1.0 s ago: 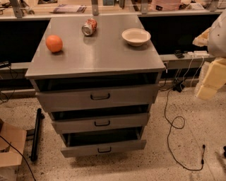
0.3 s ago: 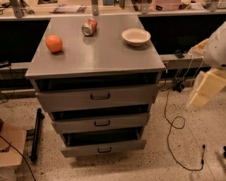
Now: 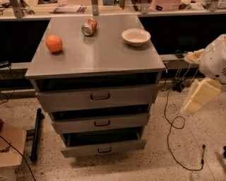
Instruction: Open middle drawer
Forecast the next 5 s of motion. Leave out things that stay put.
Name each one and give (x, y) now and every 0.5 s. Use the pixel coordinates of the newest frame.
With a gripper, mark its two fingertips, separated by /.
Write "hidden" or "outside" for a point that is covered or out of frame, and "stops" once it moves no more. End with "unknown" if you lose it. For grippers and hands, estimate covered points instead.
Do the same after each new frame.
robot gripper: (184, 59)/(183, 113) (177, 69)/(173, 119) (174, 76)/(168, 122) (160, 89)/(153, 130) (147, 103)/(139, 139) (141, 107)/(133, 139) (135, 111)/(127, 140) (130, 113)/(122, 139) (128, 112)/(120, 137) (127, 112)/(120, 134) (124, 116)/(120, 130)

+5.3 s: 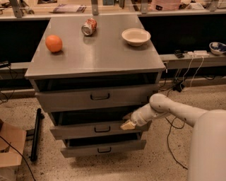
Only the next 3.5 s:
gray drawer with black handle: (101, 124) (101, 127) (101, 128) (101, 128) (101, 128) (101, 128) (101, 130) (102, 133)
robot gripper: (123, 118)/(121, 128) (122, 123)/(121, 129) (121, 124)/(121, 130) (123, 123)/(121, 132) (127, 121)/(123, 142) (127, 123)/(124, 141) (127, 128)/(125, 138) (127, 133)/(126, 143)

